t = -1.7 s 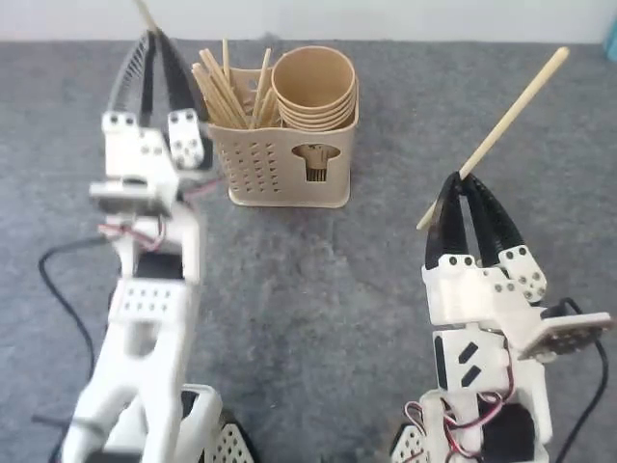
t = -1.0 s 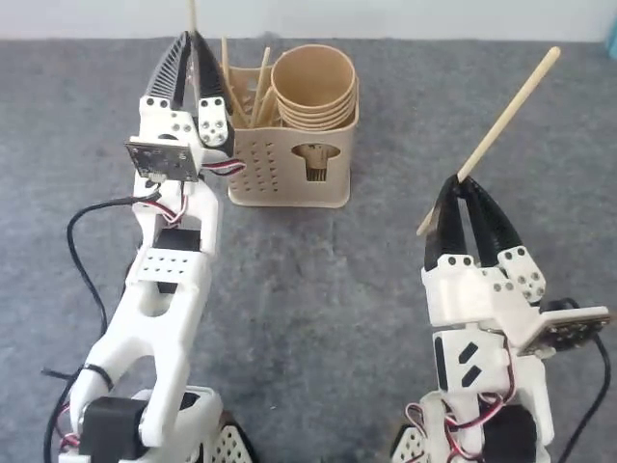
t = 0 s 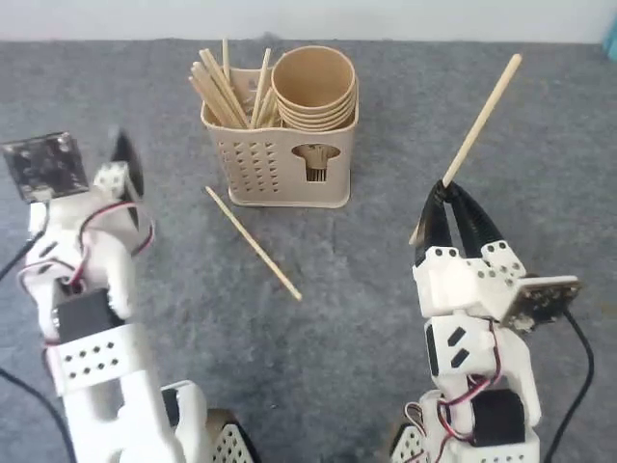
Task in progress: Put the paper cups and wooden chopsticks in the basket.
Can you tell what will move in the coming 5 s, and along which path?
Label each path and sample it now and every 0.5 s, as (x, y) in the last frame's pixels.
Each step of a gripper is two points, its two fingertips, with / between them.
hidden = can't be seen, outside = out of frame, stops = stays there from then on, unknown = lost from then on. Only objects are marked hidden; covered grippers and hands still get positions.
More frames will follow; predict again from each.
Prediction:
wooden chopstick: (465, 150) (457, 121) (358, 73) (250, 36) (223, 39) (228, 69) (233, 106) stops
left gripper: (75, 147)/(121, 129) (115, 225)/(156, 210) (131, 247)/(168, 235) (132, 248)/(169, 235) (132, 245)/(169, 232) (127, 246)/(162, 232) (118, 249)/(148, 232) (102, 251)/(127, 234) (94, 251)/(118, 233) (89, 251)/(112, 232) (89, 251)/(112, 232)
right gripper: (440, 181)/(450, 183) (424, 161)/(437, 161) (343, 97)/(357, 93) (245, 51)/(257, 46) (224, 33)/(241, 23) (245, 65)/(268, 53) (274, 121)/(299, 112) (262, 237)/(287, 222) (256, 258)/(281, 242) (253, 258)/(272, 246) (257, 255)/(268, 247)

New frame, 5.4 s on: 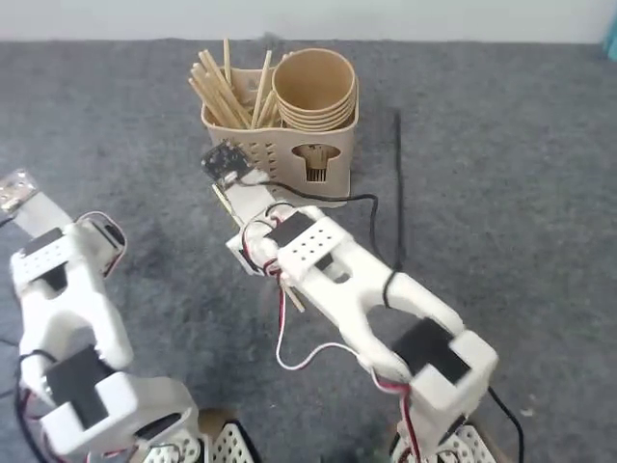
wooden chopstick: (257, 248) (256, 248) (252, 240) (247, 231) (243, 138) (239, 45) (244, 29) (254, 64) (265, 99) (267, 106) (267, 106)
left gripper: (90, 251)/(113, 232) (91, 250)/(115, 231) (90, 249)/(114, 231) (89, 249)/(113, 231) (90, 248)/(114, 230) (92, 248)/(116, 230) (98, 248)/(124, 230) (108, 248)/(136, 232) (118, 249)/(148, 233) (145, 239)/(164, 231) (168, 241)/(177, 240)
right gripper: (252, 252)/(270, 240) (257, 256)/(265, 251) (253, 248)/(262, 244) (249, 241)/(258, 237) (240, 141)/(251, 138) (232, 40)/(243, 40) (254, 24)/(265, 23) (297, 63)/(306, 61) (340, 103)/(348, 99) (414, 161)/(420, 158) (463, 215)/(469, 215)

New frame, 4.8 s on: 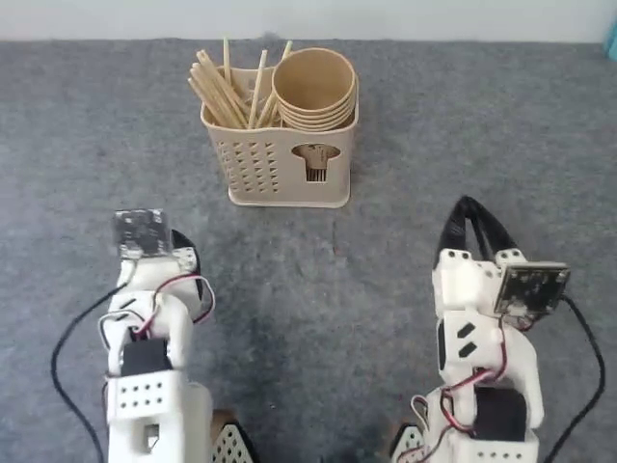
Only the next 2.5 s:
left gripper: (164, 231)/(174, 230) (174, 256)/(183, 255) (183, 280)/(193, 280) (189, 294)/(199, 295) stops
right gripper: (463, 198)/(469, 198) (463, 242)/(470, 242) (463, 286)/(471, 286) (463, 313)/(471, 313) stops

